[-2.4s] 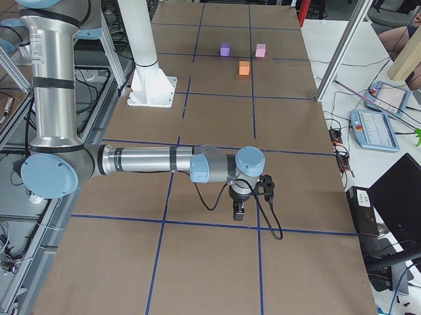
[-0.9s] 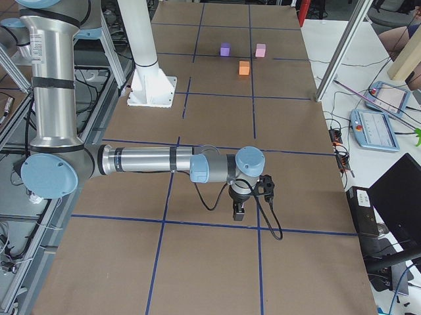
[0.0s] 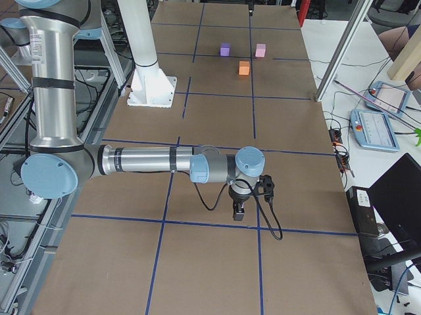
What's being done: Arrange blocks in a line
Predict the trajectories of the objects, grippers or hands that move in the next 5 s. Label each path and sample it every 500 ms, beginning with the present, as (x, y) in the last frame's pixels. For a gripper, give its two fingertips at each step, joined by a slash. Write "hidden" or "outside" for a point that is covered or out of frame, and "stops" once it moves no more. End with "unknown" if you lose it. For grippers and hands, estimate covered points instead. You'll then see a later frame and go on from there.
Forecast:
orange block: (244, 68) (244, 68) (244, 68) (244, 68) (244, 68) (244, 68) (245, 67) (247, 61) (249, 56) (248, 51) (245, 44)
robot's left gripper: (248, 13)/(247, 18) (247, 38)/(245, 44) (246, 51)/(244, 59) (243, 58)/(243, 66) (242, 61)/(242, 69) (242, 64)/(242, 71) (241, 65)/(241, 72) (241, 67)/(241, 73) (244, 61)/(245, 65) (245, 45)/(245, 49) (241, 38)/(241, 42)

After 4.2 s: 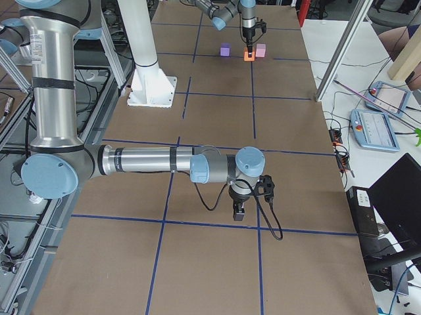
orange block: (249, 54) (247, 48) (244, 42) (244, 41) (245, 45) (245, 47) (245, 48) stops
robot's left gripper: (246, 55)/(246, 59) (243, 41)/(243, 44) (240, 39)/(240, 42) (241, 43)/(241, 46) (242, 46)/(242, 50) (241, 48)/(241, 52) (240, 50)/(241, 53) (240, 50)/(241, 54) (240, 50)/(241, 54) (241, 47)/(241, 54) (245, 36)/(246, 41)

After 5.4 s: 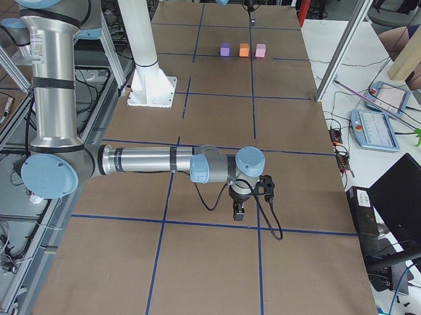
robot's left gripper: (247, 23)/(249, 28) (252, 12)/(251, 18) outside/(253, 1) outside outside outside outside outside stops

